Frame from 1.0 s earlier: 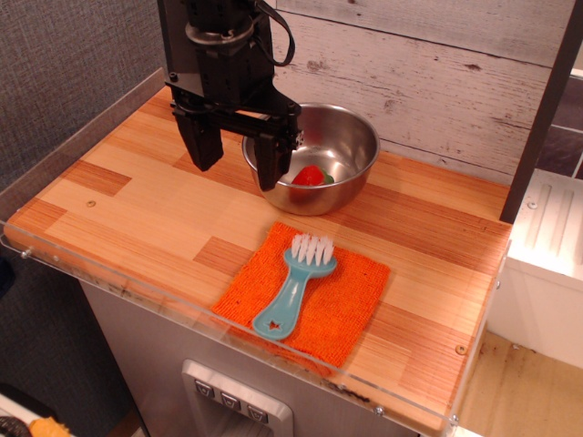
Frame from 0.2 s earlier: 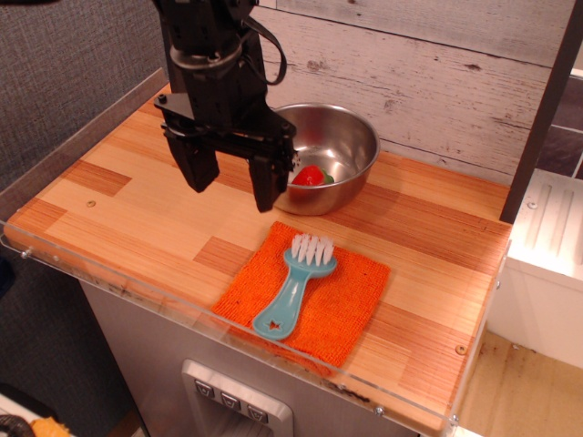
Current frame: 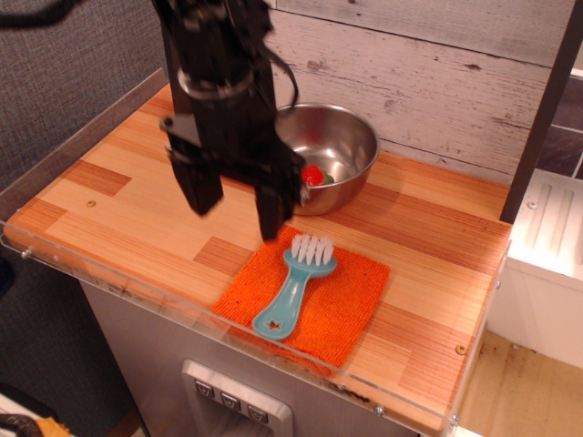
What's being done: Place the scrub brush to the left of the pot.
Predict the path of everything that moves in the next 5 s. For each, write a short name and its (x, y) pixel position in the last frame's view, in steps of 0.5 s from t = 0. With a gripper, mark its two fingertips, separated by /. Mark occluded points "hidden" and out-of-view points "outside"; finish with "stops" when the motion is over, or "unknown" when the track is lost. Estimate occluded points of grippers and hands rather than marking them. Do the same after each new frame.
teal scrub brush: (295, 285) (295, 285) (295, 285) (295, 285) (295, 285) (289, 274) (258, 224) (192, 171) (172, 145) (184, 138) (191, 140)
black robot gripper: (208, 210)/(270, 237) (232, 267)/(298, 300) (243, 288)/(310, 320) (251, 298)/(311, 326) (260, 306)/(307, 330) (259, 298)/(296, 317) (224, 249)/(265, 266) (161, 194)/(196, 210) (146, 167)/(175, 183) (156, 160)/(187, 173) (159, 161)/(196, 175)

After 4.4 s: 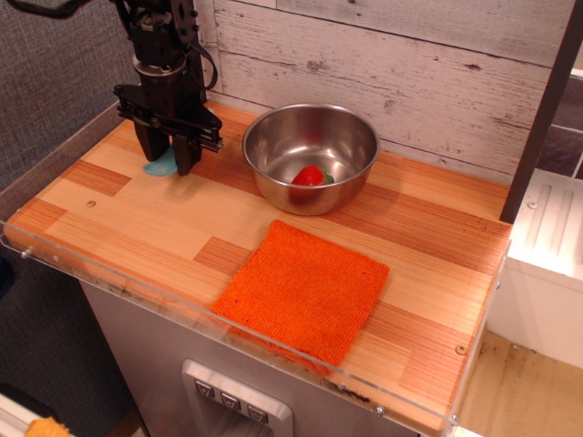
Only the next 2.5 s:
teal scrub brush: (182, 137) (190, 139) (197, 141) stops
black robot gripper: (156, 159)/(185, 173) (159, 160)/(194, 174) (162, 162)/(204, 176) (145, 142)/(192, 160) (120, 162)/(173, 183) (121, 188)/(177, 212)

